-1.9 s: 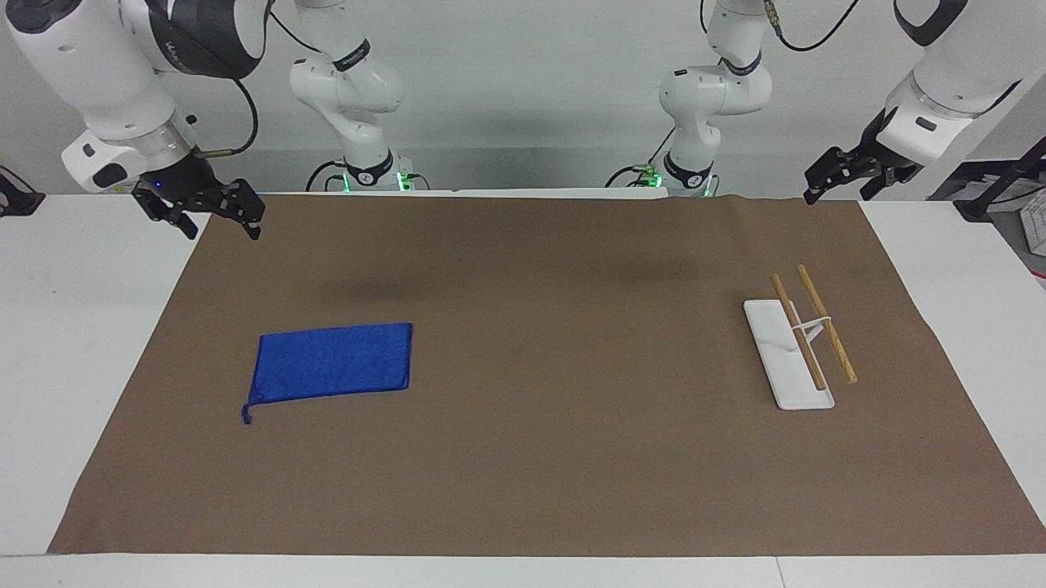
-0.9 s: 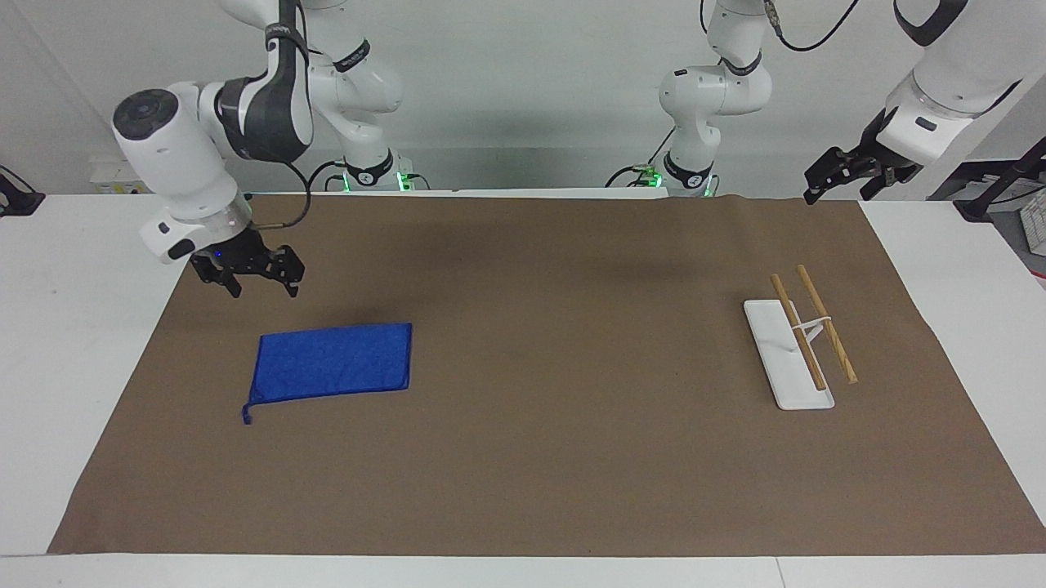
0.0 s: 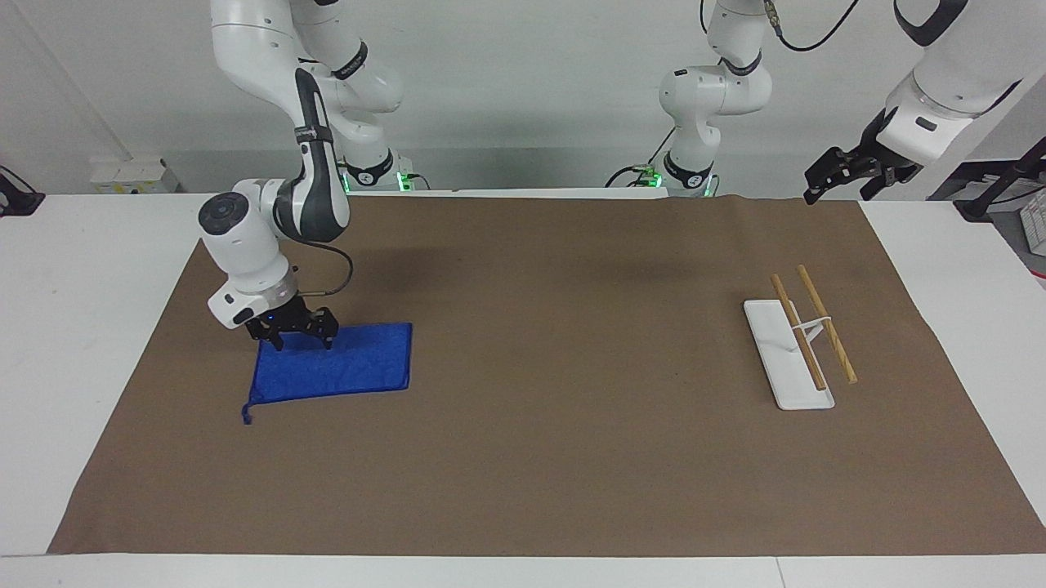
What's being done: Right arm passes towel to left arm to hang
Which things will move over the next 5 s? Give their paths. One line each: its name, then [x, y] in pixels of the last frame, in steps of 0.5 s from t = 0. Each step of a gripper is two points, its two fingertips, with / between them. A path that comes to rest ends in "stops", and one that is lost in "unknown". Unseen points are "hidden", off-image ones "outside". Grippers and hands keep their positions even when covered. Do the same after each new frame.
blue towel: [332, 361] [332, 361] [329, 361] [351, 355] [438, 320] [559, 278] [655, 248] [680, 226] stops
robot's left gripper: [812, 199]/[864, 195] [812, 199]/[864, 195] [812, 199]/[864, 195] [812, 199]/[864, 195] [810, 199]/[862, 195] [782, 226]/[812, 207] [764, 274]/[751, 239] [731, 274]/[718, 236] [731, 263]/[720, 224] [717, 253]/[712, 217] [711, 257]/[708, 242]
robot's right gripper: [284, 351]/[328, 349] [295, 362]/[333, 360] [309, 363]/[313, 363] [323, 344]/[328, 344] [417, 304]/[421, 306] [535, 265]/[537, 268] [635, 231]/[638, 233] [669, 211]/[671, 213] stops

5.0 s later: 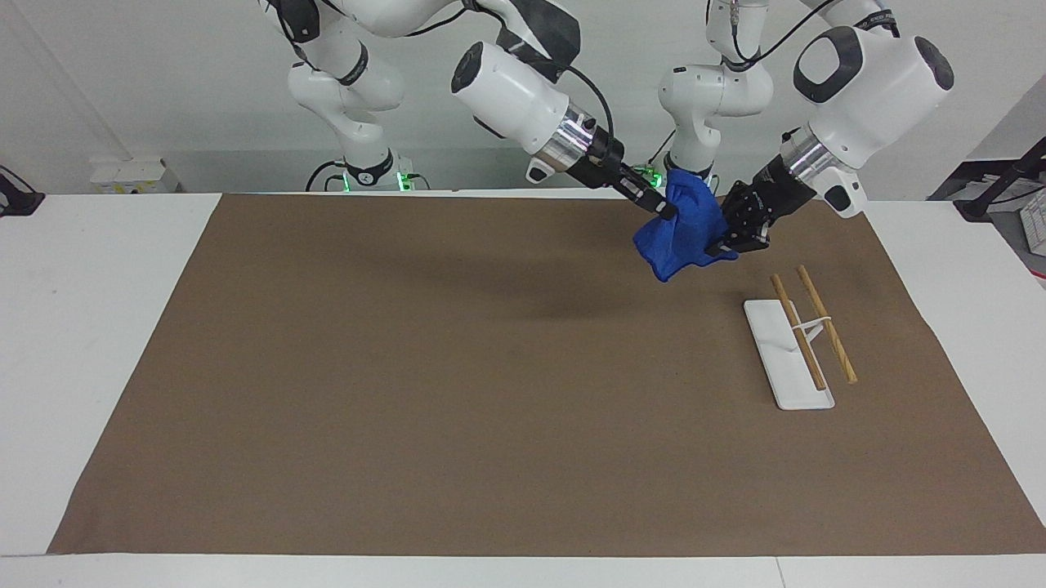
blue towel: [685, 227] [685, 228] [689, 240] [728, 307] [739, 291] [734, 287] [756, 309] [783, 315] [803, 315] [819, 317] [831, 317]
robot's left gripper: [711, 256]/[708, 243] [710, 251]/[709, 250] [717, 257]/[717, 256] [733, 273]/[733, 272] [754, 275]/[754, 275] [763, 278]/[763, 277] [776, 289]/[775, 288] [802, 297]/[802, 297] [847, 297]/[846, 296] [864, 296]/[863, 296] [886, 294]/[886, 294]
robot's right gripper: [669, 213]/[671, 215] [669, 213]/[671, 215] [663, 210]/[674, 220] [606, 233]/[643, 242] [464, 279]/[514, 284] [288, 275]/[346, 280] [198, 236]/[254, 241] [216, 237]/[274, 239] stops

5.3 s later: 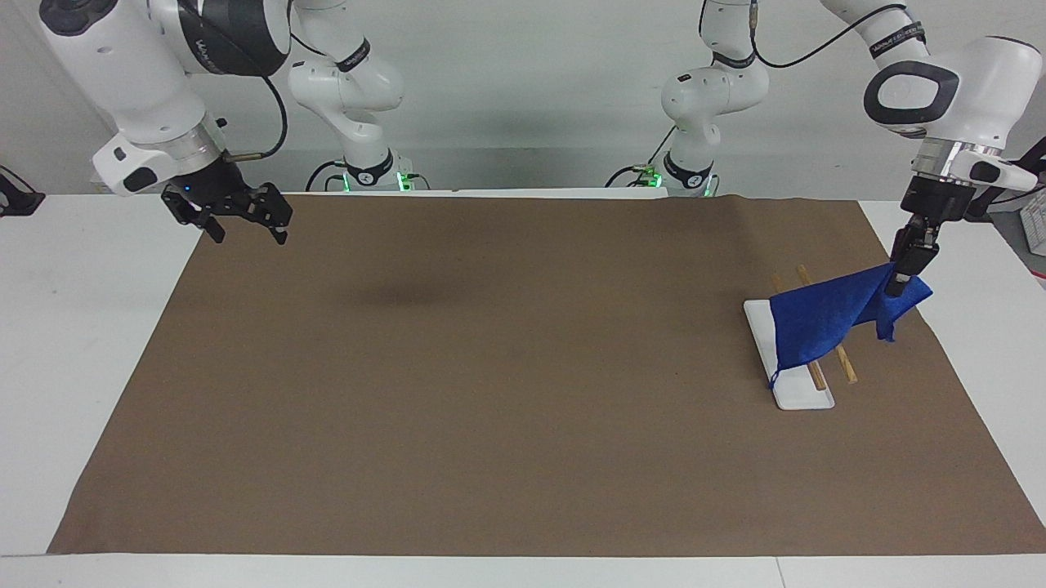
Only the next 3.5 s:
blue towel: [837, 315] [838, 319] [838, 319] [830, 319] [814, 325] [804, 330] stops
robot's left gripper: [895, 294]/[894, 293] [897, 304]/[897, 304] [900, 296]/[900, 296] [888, 294]/[889, 293] [891, 292]/[901, 285] [911, 261]/[942, 249] [850, 207]/[897, 202] [817, 197]/[872, 196]

